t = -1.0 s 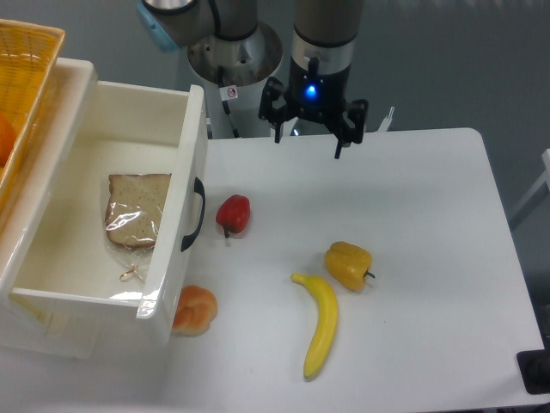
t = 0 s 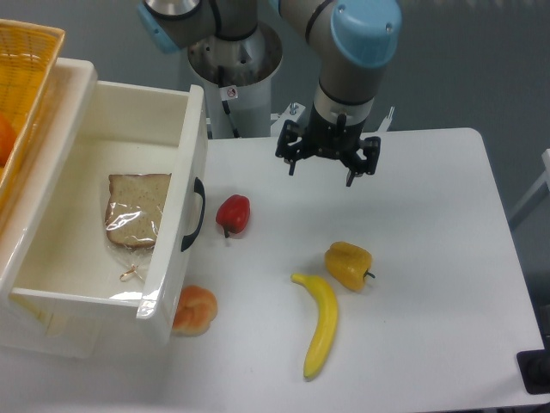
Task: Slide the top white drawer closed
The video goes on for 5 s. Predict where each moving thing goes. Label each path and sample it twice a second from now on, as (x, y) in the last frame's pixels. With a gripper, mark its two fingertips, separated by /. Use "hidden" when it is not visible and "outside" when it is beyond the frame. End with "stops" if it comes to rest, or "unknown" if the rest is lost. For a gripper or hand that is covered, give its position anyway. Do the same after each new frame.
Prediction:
top white drawer: (112, 209) (112, 209) (112, 209) (112, 209) (112, 209) (111, 209) (102, 207) (89, 208) (73, 207) (56, 204) (38, 202)
bagged bread slice: (137, 219) (137, 219) (137, 219) (137, 219) (137, 219) (137, 218) (128, 218) (114, 217) (99, 216) (82, 213) (64, 211)
gripper: (345, 180)/(293, 171) (332, 196)/(282, 185) (312, 221)/(265, 211) (285, 239)/(239, 227) (266, 244)/(221, 231) (258, 246)/(213, 232) (252, 246)/(206, 231) (239, 246)/(193, 229) (224, 244)/(178, 226) (206, 242)/(160, 222) (188, 246)/(142, 225)

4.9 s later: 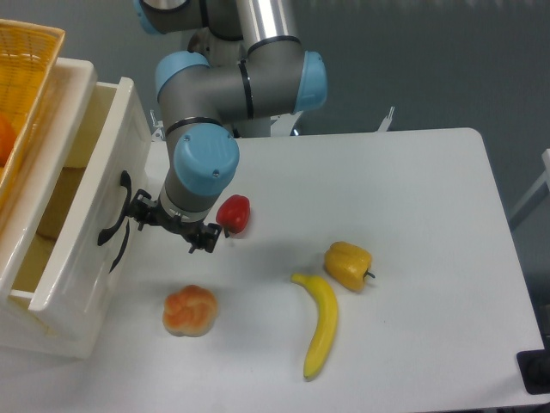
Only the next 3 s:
top white drawer: (40, 202) (29, 201) (22, 200) stops
bagged bread slice: (65, 211) (54, 210) hidden hidden hidden hidden hidden
gripper: (191, 246)/(144, 225) (180, 245)/(133, 224) (173, 243)/(125, 224) (169, 243)/(121, 223) (216, 253)/(167, 233) (317, 238)/(269, 217) (387, 177)/(341, 154)

